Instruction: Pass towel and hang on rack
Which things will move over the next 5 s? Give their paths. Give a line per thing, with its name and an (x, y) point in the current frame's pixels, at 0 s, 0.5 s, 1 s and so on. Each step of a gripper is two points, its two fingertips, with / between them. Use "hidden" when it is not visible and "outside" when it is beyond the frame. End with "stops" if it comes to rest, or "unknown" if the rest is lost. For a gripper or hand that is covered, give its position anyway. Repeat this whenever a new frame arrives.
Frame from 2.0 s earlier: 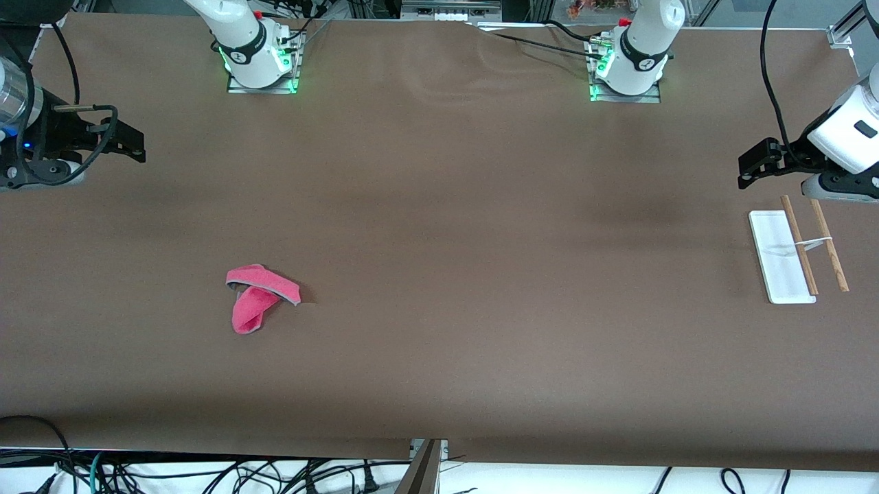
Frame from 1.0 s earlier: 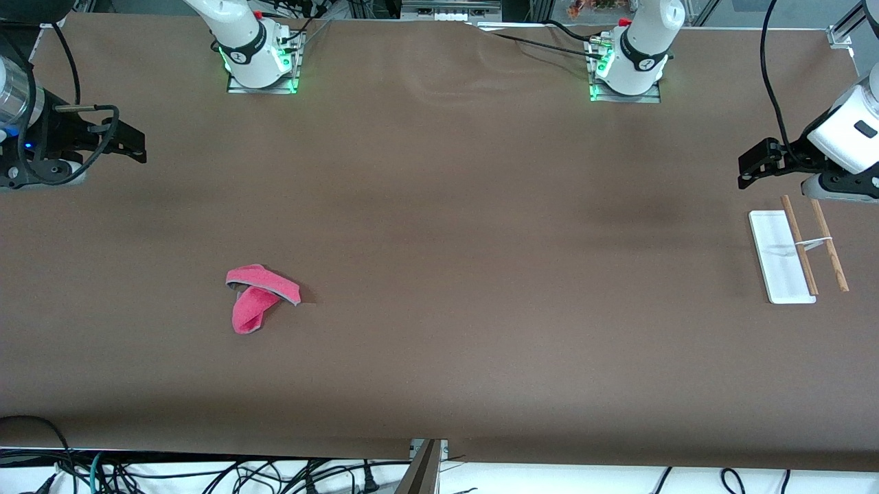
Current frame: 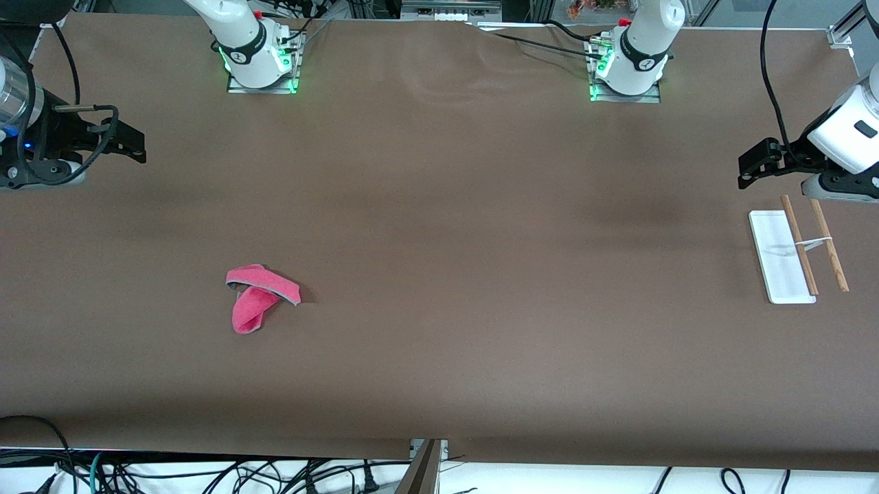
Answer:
pink towel: (260, 295) (260, 295) (260, 295) (260, 295) (260, 295) (261, 296) (264, 300) (270, 306) (304, 298) (366, 280) (412, 263)
robot's left gripper: (742, 183)/(799, 188) (742, 183)/(799, 188) (742, 183)/(799, 188) (742, 183)/(799, 188) (742, 183)/(800, 188) (743, 183)/(800, 188) (745, 183)/(802, 188) (746, 184)/(803, 188) (746, 183)/(803, 188) (728, 177)/(781, 183) (668, 176)/(706, 199)
robot's right gripper: (83, 162)/(141, 158) (105, 193)/(159, 188) (149, 242)/(196, 236) (215, 278)/(255, 269) (238, 286)/(275, 274) (245, 290)/(279, 277) (259, 288)/(268, 284) (267, 295)/(269, 295) (301, 282)/(302, 281) (361, 262)/(362, 261) (411, 245)/(412, 244)

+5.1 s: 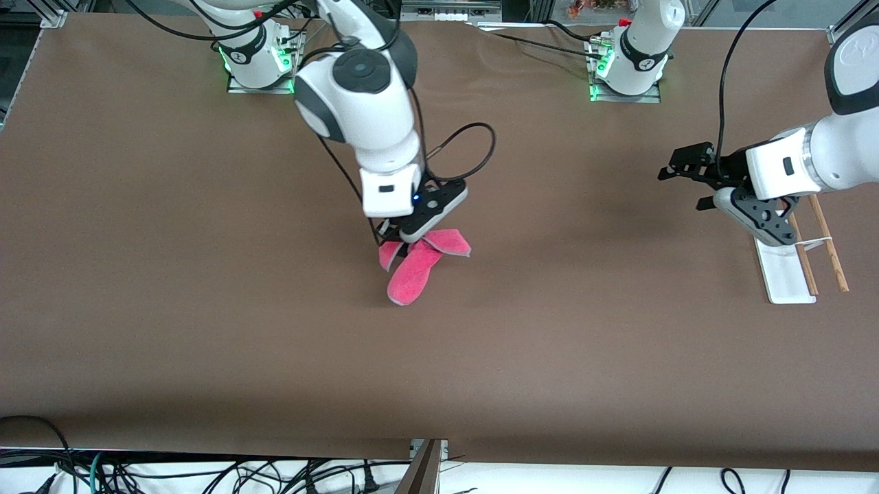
pink towel: (418, 261) (456, 251) (469, 245) (472, 243) (472, 243) (473, 245) (482, 260) (532, 262) (633, 261) (733, 259) (816, 258)
robot's left gripper: (664, 175)/(699, 202) (617, 179)/(629, 222) (573, 198)/(570, 245) (534, 213)/(531, 257) (516, 224)/(515, 236) (515, 229)/(515, 230) (515, 229)/(515, 230) (535, 231)/(535, 232) (638, 227)/(638, 227) (795, 231)/(795, 232) (878, 214)/outside
robot's right gripper: (416, 243)/(418, 241) (457, 232)/(458, 231) (469, 225)/(470, 224) (472, 223)/(474, 222) (472, 224)/(474, 222) (472, 224)/(474, 222) (458, 235)/(478, 219) (402, 258)/(443, 233) (290, 270)/(341, 255) (159, 251)/(217, 244) (60, 221)/(124, 220)

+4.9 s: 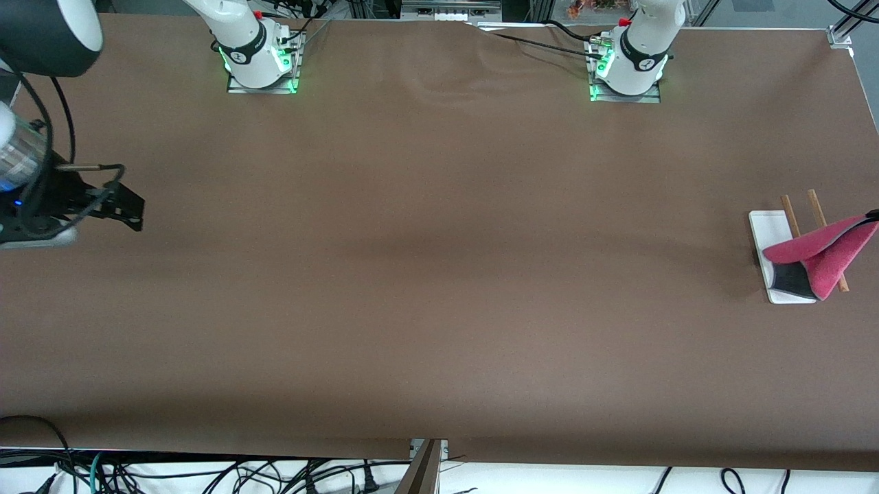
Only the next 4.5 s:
robot's left gripper: (868, 217)/(869, 217) outside outside (866, 247)/(869, 250) (869, 237)/outside outside (807, 213)/(845, 244) (754, 202)/(801, 224) (724, 197)/(779, 204) (726, 189)/(778, 194)
robot's right gripper: (72, 228)/(136, 225) (24, 195)/(86, 192) (25, 193)/(87, 187) (47, 186)/(104, 183) stops

